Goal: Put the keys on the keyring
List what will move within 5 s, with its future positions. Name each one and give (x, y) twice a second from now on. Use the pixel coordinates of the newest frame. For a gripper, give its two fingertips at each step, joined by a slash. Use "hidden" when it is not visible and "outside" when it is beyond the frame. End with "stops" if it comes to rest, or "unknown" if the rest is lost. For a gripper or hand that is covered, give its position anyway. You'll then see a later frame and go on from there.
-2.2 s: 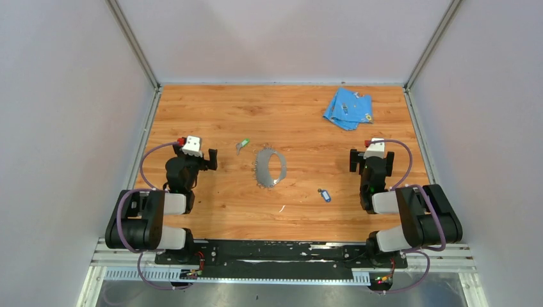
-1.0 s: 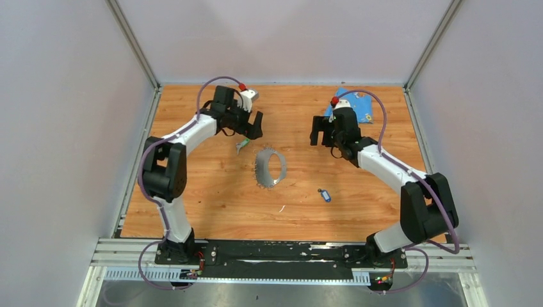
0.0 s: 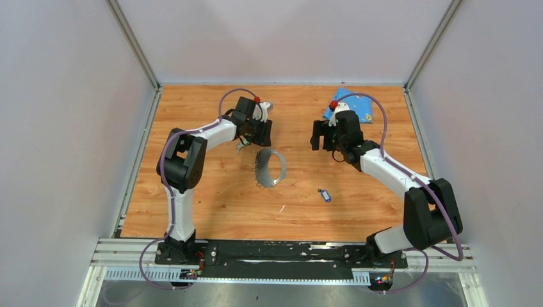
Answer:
large flat metal keyring: (270, 168) (271, 167) (274, 157) (276, 133) (264, 196) (261, 209) (262, 209) (265, 200) (266, 200) (271, 189) (269, 195)
robot's left gripper: (263, 141)/(270, 144) (265, 145)/(267, 145) (272, 142)/(272, 142) (272, 127)/(272, 127) (268, 169)/(268, 169) (268, 182)/(268, 182) (267, 178)/(267, 178) (265, 182)/(265, 182) (268, 178)/(268, 178) (270, 172)/(270, 172) (269, 171)/(267, 187)
robot's right gripper: (311, 140)/(331, 139) (312, 140)/(330, 139) (308, 142)/(322, 139) (290, 145)/(301, 130) (287, 169)/(290, 148) (275, 188)/(276, 169) (268, 189)/(269, 176) (273, 185)/(275, 170) (271, 182)/(272, 171) (269, 173)/(269, 173) (272, 175)/(272, 175)

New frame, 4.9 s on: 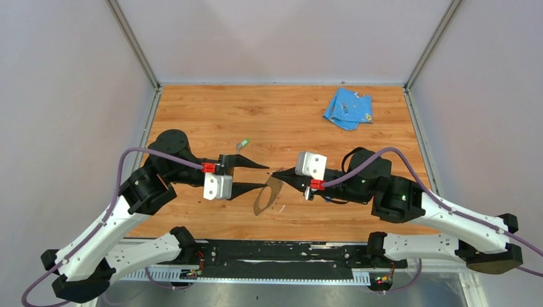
large flat metal keyring: (269, 193) (272, 208) (270, 197) (266, 208) (271, 206) (271, 197) (271, 198) (268, 203) (266, 208) (264, 211) (264, 212)
robot's left gripper: (269, 169)/(268, 184) (268, 179)/(267, 188) (267, 183)/(266, 190) (269, 184)/(268, 186) (269, 185)/(269, 188) (269, 185)/(269, 185) (266, 188)/(266, 188) (262, 193)/(262, 193) stops
robot's right gripper: (272, 174)/(272, 174) (272, 185)/(272, 185) (270, 187)/(270, 187) (269, 186)/(269, 186) (268, 185)/(268, 185) (268, 184)/(268, 184) (274, 189)/(280, 168) (316, 171)/(333, 164) (313, 194)/(326, 189) (314, 193)/(322, 189) (318, 191)/(321, 190)

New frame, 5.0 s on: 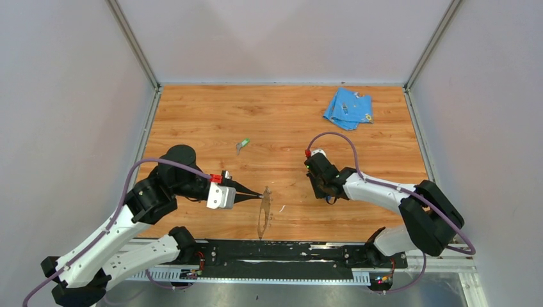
key with blue tag: (325, 195) hidden (294, 185) (288, 181) (285, 189) stops
robot's right gripper: (318, 191)/(321, 190) (307, 188)/(307, 188) (294, 183)/(294, 183) (290, 178)/(290, 178) (279, 187)/(279, 187) (293, 189)/(304, 183) (292, 192)/(300, 188) (287, 194)/(293, 191) (291, 195)/(293, 194) stops

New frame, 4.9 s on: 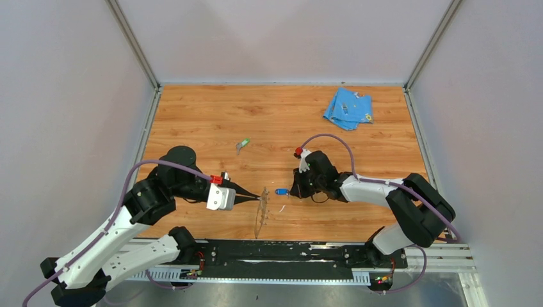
key with blue tag: (283, 193) (286, 189) (289, 186) (284, 187) (279, 202) (277, 206) (275, 205) (273, 203) (276, 201) (277, 228) (269, 219)
robot's right gripper: (291, 192)/(291, 192) (291, 177)/(291, 177) (291, 177)/(291, 177) (287, 186)/(287, 186) (280, 200)/(280, 200) (277, 202)/(277, 202) (276, 202)/(276, 202) (275, 200)/(275, 200) (275, 195)/(275, 195) (276, 194)/(276, 194) (289, 200)/(290, 185)

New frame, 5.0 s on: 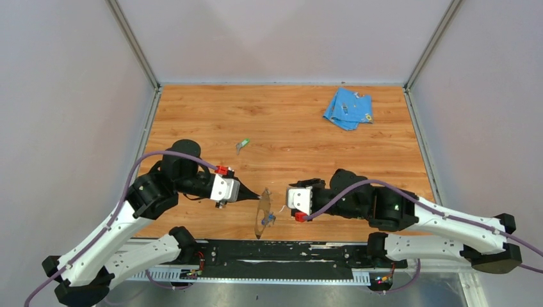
large flat metal keyring: (263, 213) (245, 203) (247, 210) (250, 217) (251, 216) (252, 214) (246, 216) (247, 217) (252, 218) (257, 217) (262, 213)
key with blue tag: (269, 219) (268, 219) (268, 219) (266, 215) (266, 215) (266, 215) (266, 213) (278, 198) (282, 188) (275, 195) (269, 203)
robot's left gripper: (259, 198)/(259, 198) (245, 196)/(245, 196) (245, 199)/(245, 199) (246, 200)/(246, 200) (246, 200)/(246, 200) (246, 201)/(246, 201) (246, 201)/(246, 201) (246, 203)/(246, 203) (254, 207)/(254, 207) (255, 202)/(255, 202) (257, 200)/(257, 200)
robot's right gripper: (288, 200)/(289, 185) (286, 214)/(293, 200) (271, 219)/(277, 204) (270, 211)/(271, 208) (270, 212)/(272, 207) (271, 214)/(274, 208) (270, 211)/(270, 211) (275, 196)/(275, 196) (281, 181)/(281, 181) (278, 190)/(278, 190) (272, 200)/(272, 200)

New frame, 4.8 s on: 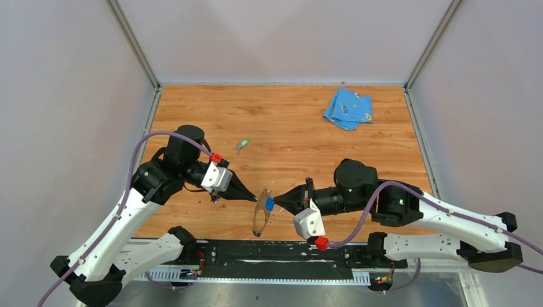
key with blue tag: (270, 204) (268, 201) (265, 201) (263, 200) (262, 199) (261, 199) (259, 198) (257, 197) hidden hidden hidden
robot's right gripper: (273, 200)/(273, 200) (268, 199)/(268, 199) (265, 199)/(265, 199) (264, 199)/(264, 199) (263, 197)/(263, 197) (262, 197)/(262, 197) (258, 196)/(258, 196) (256, 196)/(256, 196) (253, 193)/(253, 193) (251, 189)/(251, 187) (252, 188)/(251, 182)

